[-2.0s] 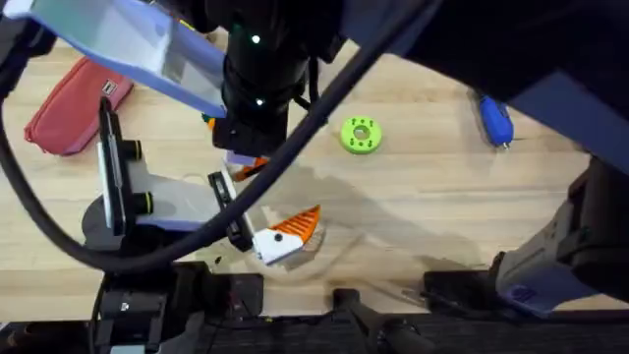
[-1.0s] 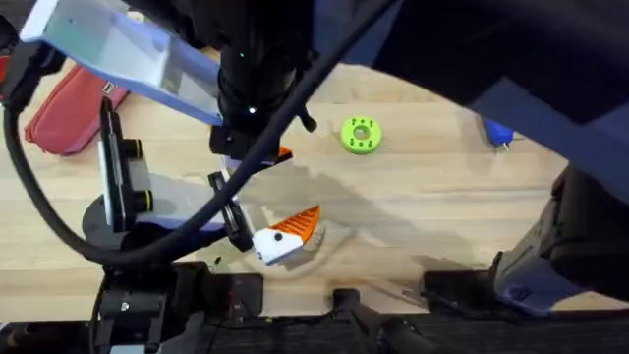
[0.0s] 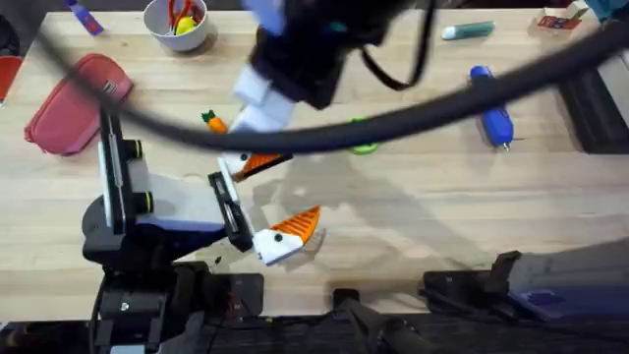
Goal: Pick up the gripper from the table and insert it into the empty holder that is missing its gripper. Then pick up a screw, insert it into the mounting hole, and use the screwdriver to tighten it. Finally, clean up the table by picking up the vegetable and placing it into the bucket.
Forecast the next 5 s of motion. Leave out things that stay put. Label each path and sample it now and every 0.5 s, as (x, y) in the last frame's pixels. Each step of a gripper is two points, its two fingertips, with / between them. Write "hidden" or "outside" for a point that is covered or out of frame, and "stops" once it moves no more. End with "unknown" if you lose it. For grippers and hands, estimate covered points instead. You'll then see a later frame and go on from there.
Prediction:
blue electric screwdriver: (492, 106) (492, 106) (492, 106) (492, 106) (492, 106) (492, 106) (492, 106) (492, 106) (492, 106) (493, 93) (495, 77)
small black screw: (244, 157) (244, 157) (244, 157) (244, 157) (247, 166) (252, 177) (255, 183) stops
left gripper: (293, 154)/(319, 206) (293, 154)/(319, 206) (293, 154)/(319, 206) (293, 154)/(319, 206) (297, 162)/(315, 197) (302, 171)/(309, 186) (305, 176)/(306, 179) stops
right gripper: (234, 135)/(242, 128) (346, 109)/(349, 101) (402, 94)/(403, 86) (416, 93)/(417, 85) (426, 87)/(427, 79) (434, 79)/(437, 72) (465, 58)/(507, 61) (478, 82)/(533, 87) (467, 94)/(518, 96) (470, 82)/(514, 84) (477, 66)/(513, 68)

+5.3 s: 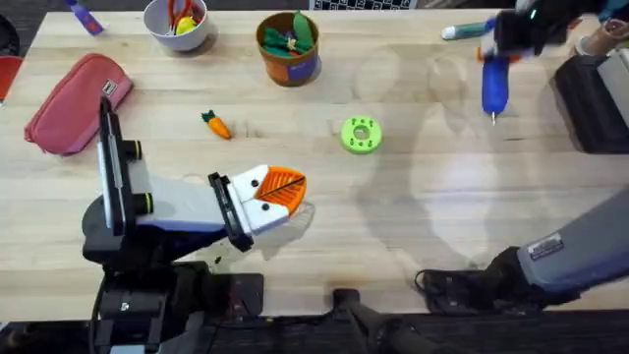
blue electric screwdriver: (495, 67) (498, 17) (450, 13) (353, 24) (284, 42) (237, 66) (215, 74) (202, 79) (198, 85) (195, 89) (194, 91)
right gripper: (482, 56)/(513, 59) outside outside outside (246, 4)/(258, 0) (206, 48)/(226, 24) (189, 81)/(210, 45) (182, 99)/(202, 56) (179, 104)/(198, 57) (178, 109)/(197, 62) (178, 112)/(196, 65)

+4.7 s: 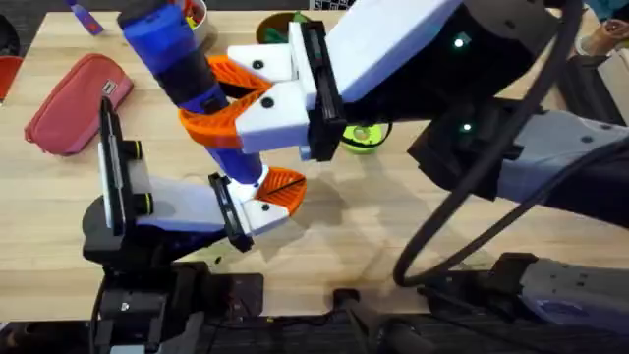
blue electric screwdriver: (195, 89) (194, 92) (195, 93) (242, 72) (290, 50) (399, 36) (458, 68) (440, 104) (428, 116) stops
small black screw: (255, 183) (255, 184) (255, 184) (255, 184) (255, 184) (255, 184) (255, 184) (255, 184) (255, 184) (245, 158) (217, 145)
left gripper: (305, 176)/(306, 179) (305, 176)/(306, 179) (305, 176)/(306, 179) (305, 176)/(306, 179) (305, 177)/(306, 180) (306, 177)/(307, 180) (306, 177)/(307, 180) (306, 177)/(307, 180) (306, 177)/(307, 180) (294, 154)/(320, 206) (265, 130)/(304, 166)
right gripper: (179, 110)/(197, 63) (178, 113)/(196, 67) (179, 115)/(196, 69) (209, 68)/(226, 40) (239, 21)/(257, 11) (349, 21)/(367, 3) (427, 77)/(438, 51) (417, 115)/(424, 92) (415, 144)/(422, 89) (405, 100)/(415, 49) (388, 10)/(396, 0)

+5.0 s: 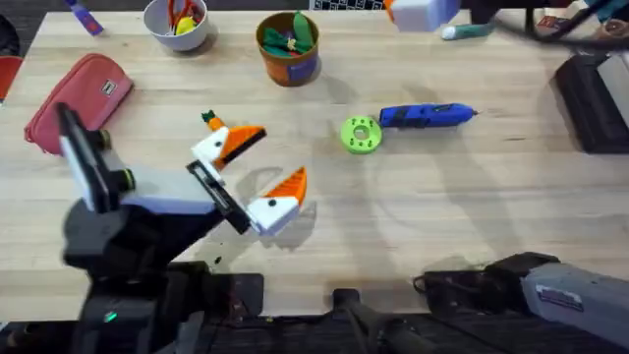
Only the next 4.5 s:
orange toy carrot: (217, 125) (217, 125) hidden (217, 125) (217, 125) (218, 125) (216, 119) (232, 51) (257, 19) (280, 37)
small black screw: (217, 145) (164, 121) hidden hidden hidden hidden hidden hidden hidden hidden
left gripper: (265, 130)/(304, 166) (226, 110)/(267, 124) (203, 114)/(239, 107) (165, 124)/(220, 106) (191, 137)/(233, 112) (214, 137)/(233, 124) (220, 129)/(227, 125) (235, 57)/(243, 54) (250, 19)/(273, 14) (256, 30)/(303, 22)
right gripper: (388, 10)/(396, 0) (411, 40)/(413, 26) (424, 87)/(425, 76) (416, 103)/(417, 93) (411, 106)/(411, 97) stops

